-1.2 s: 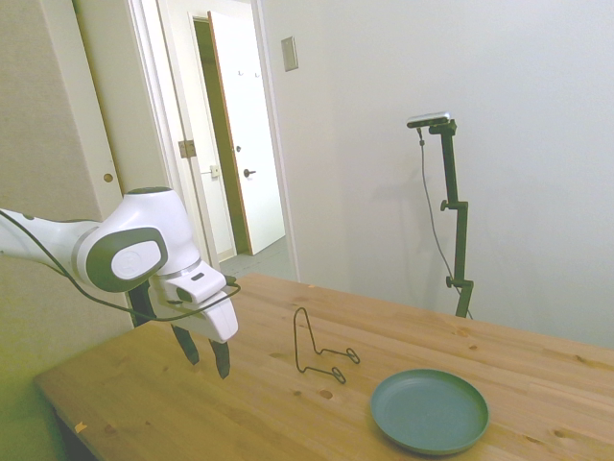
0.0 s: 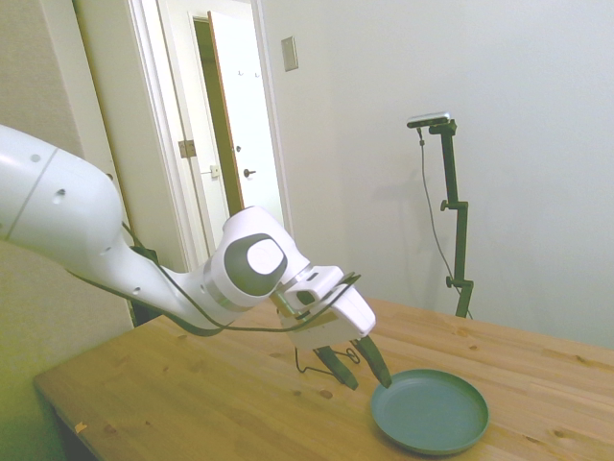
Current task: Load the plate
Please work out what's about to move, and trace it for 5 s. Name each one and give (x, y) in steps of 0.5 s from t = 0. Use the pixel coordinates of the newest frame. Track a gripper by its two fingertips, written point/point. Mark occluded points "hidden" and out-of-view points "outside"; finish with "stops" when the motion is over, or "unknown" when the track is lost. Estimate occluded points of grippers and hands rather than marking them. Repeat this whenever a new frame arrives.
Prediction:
teal plate: (430, 411) (430, 411) (430, 411) (430, 411) (430, 411) (430, 411) (427, 411) (403, 397) (342, 327) (305, 303) (306, 313)
gripper: (383, 379)/(353, 382) (411, 385)/(380, 388) (400, 375)/(370, 379) (390, 387)/(361, 390) (394, 392)/(364, 395) (391, 397)/(366, 399) (379, 400)/(370, 400) (364, 369)/(364, 369) (305, 295)/(305, 295) (275, 271)/(275, 271) (277, 279)/(277, 279)

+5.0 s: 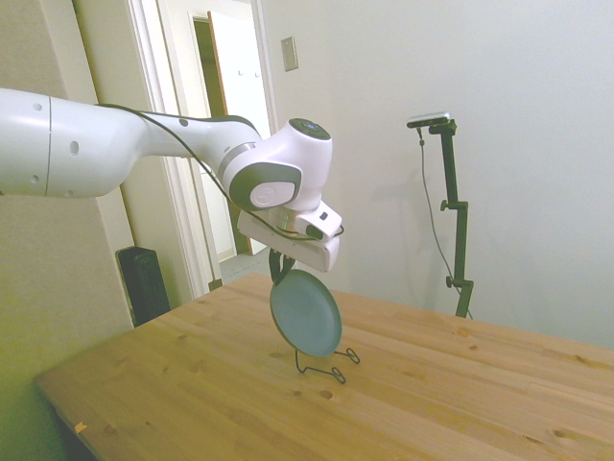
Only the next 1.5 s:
gripper: (277, 279)/(277, 279) (283, 283)/(283, 283) (283, 287)/(283, 287) (285, 290)/(285, 290)

